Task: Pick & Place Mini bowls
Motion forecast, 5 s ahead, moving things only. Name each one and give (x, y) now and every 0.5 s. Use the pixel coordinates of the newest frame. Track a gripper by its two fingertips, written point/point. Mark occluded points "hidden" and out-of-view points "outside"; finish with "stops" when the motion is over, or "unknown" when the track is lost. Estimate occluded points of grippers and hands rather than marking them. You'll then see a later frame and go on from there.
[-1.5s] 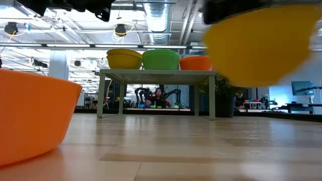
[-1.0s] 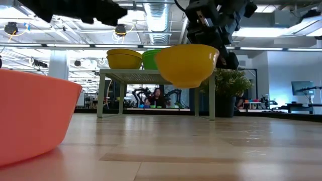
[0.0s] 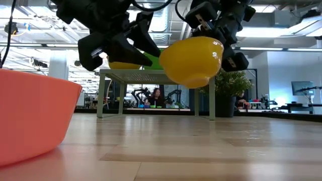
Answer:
yellow mini bowl: (192, 61) (183, 54) (173, 48) (159, 42) (121, 10) (124, 15) (124, 28) (123, 42) (123, 46) (124, 50) (125, 56)
robot's left gripper: (159, 55)/(150, 63) (160, 53)/(152, 61) (156, 57)/(154, 59) (146, 54)/(145, 55) outside (118, 20)/(117, 21) (114, 14)/(114, 15) (117, 43)/(117, 43) (114, 48)/(114, 48) (115, 52)/(115, 53) (117, 56)/(116, 56)
robot's right gripper: (204, 69)/(204, 69) (193, 64)/(194, 64) (181, 53)/(184, 58) (176, 42)/(180, 53) (180, 38)/(183, 51) (180, 36)/(183, 48) stops

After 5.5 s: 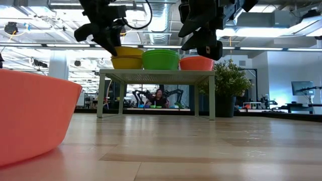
robot's left gripper: (120, 53)/(115, 55) (122, 49)/(115, 53) (121, 43)/(115, 48) (115, 14)/(110, 15) (114, 13)/(111, 11) (114, 13)/(111, 12) (111, 14)/(106, 10) (122, 7)/(117, 4) outside stops
robot's right gripper: (180, 36)/(183, 48) (180, 36)/(183, 48) (180, 36)/(183, 47) (182, 31)/(184, 44) (234, 24)/(234, 37) outside outside outside outside outside outside

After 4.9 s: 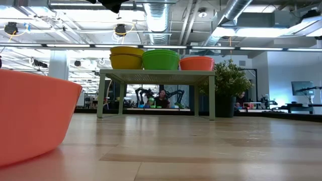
orange mini bowl: hidden hidden (308, 68) (253, 44) (203, 31) (190, 31) (194, 39) (201, 49) (200, 54) (200, 58) (199, 61)
robot's left gripper: outside outside outside outside (116, 28)/(112, 22) (110, 21)/(104, 13) (109, 19)/(103, 11) stops
robot's right gripper: outside outside outside (262, 11)/(262, 12) (215, 21)/(215, 21) (196, 25)/(196, 25) (206, 43)/(206, 43) (207, 48)/(207, 48) (207, 48)/(206, 48) (204, 46)/(202, 46) (203, 38)/(201, 40)

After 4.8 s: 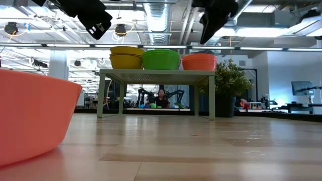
orange mini bowl: (13, 117) (13, 117) (13, 117) (13, 117) (13, 117) (22, 101) (37, 76) (73, 62) (121, 69) (132, 75) (134, 73)
robot's left gripper: (109, 19)/(103, 11) (97, 4)/outside (85, 20)/(77, 5) (50, 72)/(42, 58) (34, 86)/(20, 67) (32, 96)/(18, 81) (27, 122)/(13, 116) (109, 70)/(109, 69) (123, 84)/(123, 84) (128, 85)/(128, 84) (131, 82)/(131, 82)
robot's right gripper: (203, 43)/(201, 44) (199, 28)/(197, 31) (193, 34)/(190, 36) (190, 34)/(187, 36) (189, 33)/(185, 34) (189, 33)/(185, 34) (181, 13)/(175, 18) (174, 53)/(162, 52) (165, 52)/(151, 49) (170, 56)/(157, 55) (159, 52)/(148, 50)

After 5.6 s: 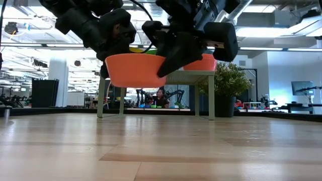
orange mini bowl: (137, 70) (158, 80) (184, 60) (198, 33) (201, 38) (198, 52) (199, 54) (200, 57) stops
robot's left gripper: (139, 75)/(139, 73) (147, 66)/(149, 61) (144, 36)/(143, 32) outside outside outside outside outside outside outside (87, 4)/(87, 4)
robot's right gripper: (158, 75)/(152, 73) (170, 81)/(170, 81) (196, 75)/(196, 75) (201, 26)/(201, 26) (201, 45)/(201, 45) (198, 54)/(198, 54) (198, 54)/(198, 54) (199, 50)/(198, 50) (195, 20)/(193, 21) outside (226, 18)/(225, 18)

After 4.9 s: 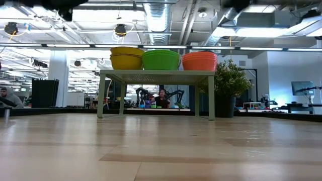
robot's left gripper: outside (83, 9)/(83, 9) (84, 22)/(84, 22) (86, 28)/(86, 27) stops
robot's right gripper: (222, 3)/(221, 4) (239, 31)/(238, 32) (251, 37)/(251, 37) (250, 38)/(249, 38) (246, 46)/(246, 47) (246, 51)/(246, 52) stops

